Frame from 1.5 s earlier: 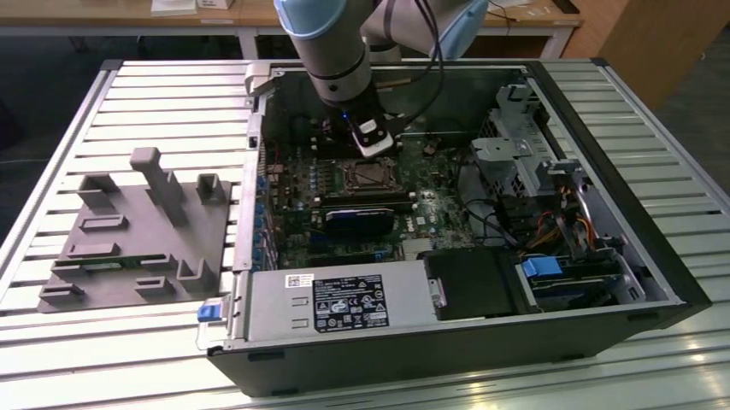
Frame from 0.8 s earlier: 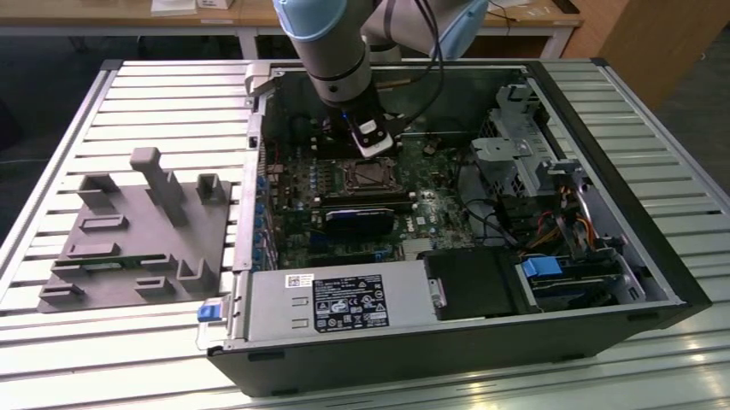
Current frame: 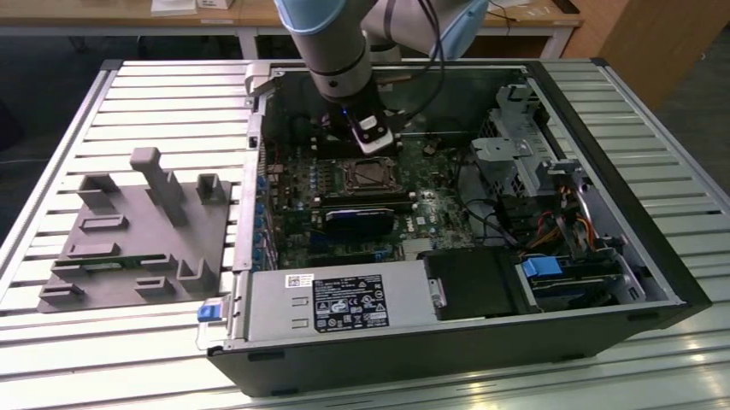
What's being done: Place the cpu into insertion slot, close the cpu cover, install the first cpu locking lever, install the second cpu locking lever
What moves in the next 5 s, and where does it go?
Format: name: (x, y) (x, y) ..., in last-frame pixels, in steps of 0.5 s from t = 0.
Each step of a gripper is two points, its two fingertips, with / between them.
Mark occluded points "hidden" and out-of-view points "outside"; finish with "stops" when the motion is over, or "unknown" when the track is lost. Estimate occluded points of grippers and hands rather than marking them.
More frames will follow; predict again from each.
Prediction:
gripper: (372, 155)/(372, 155) (373, 151)/(372, 151) (373, 150)/(373, 150) (373, 151)/(373, 151) (373, 154)/(373, 154) (373, 159)/(372, 159) (370, 163)/(369, 163) (367, 165)/(367, 165) (366, 168)/(366, 168) stops

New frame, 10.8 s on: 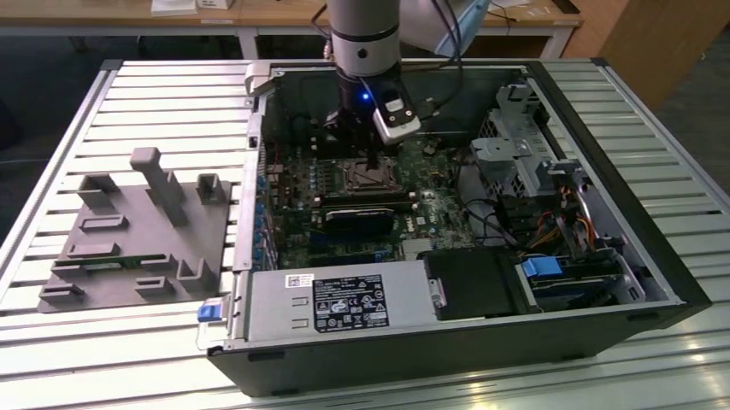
gripper: (374, 170)/(374, 170) (375, 175)/(374, 175) (376, 179)/(375, 179) (376, 182)/(376, 182) (373, 183)/(373, 183) (368, 184)/(367, 184) (368, 185)/(367, 185) (368, 186)/(367, 186) (367, 188)/(366, 188) stops

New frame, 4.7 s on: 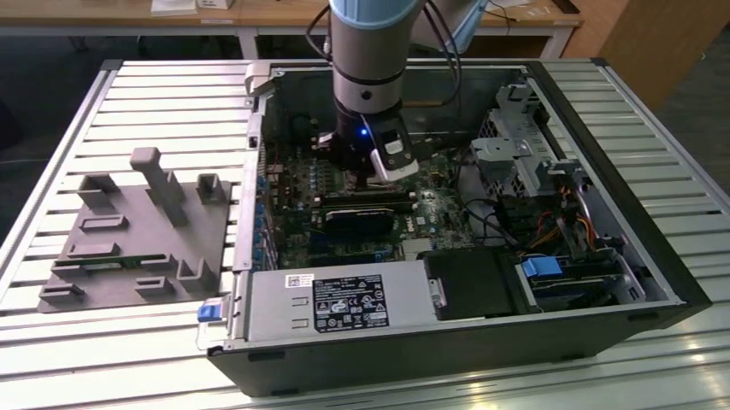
gripper: (363, 188)/(363, 188) (361, 189)/(361, 189) (360, 190)/(360, 190) (360, 190)/(360, 190) (360, 190)/(360, 190) (360, 192)/(359, 192) (357, 192)/(356, 192) (353, 192)/(352, 192) stops

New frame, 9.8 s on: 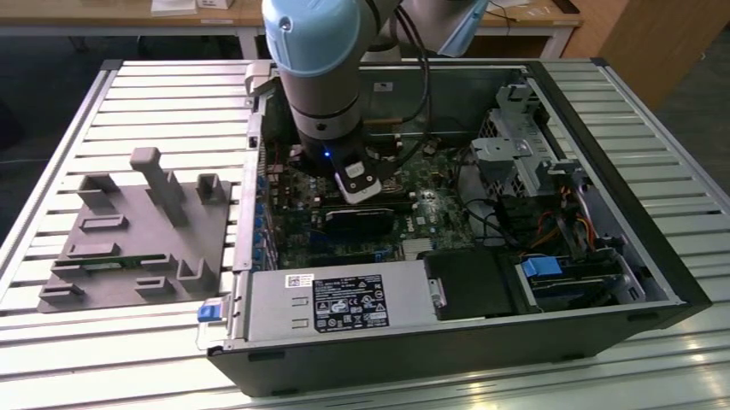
gripper: (342, 189)/(342, 189) (342, 187)/(342, 187) (348, 186)/(347, 186) (356, 186)/(356, 186) (365, 185)/(364, 185) (368, 184)/(368, 184) (370, 182)/(369, 182) (372, 180)/(372, 180) stops

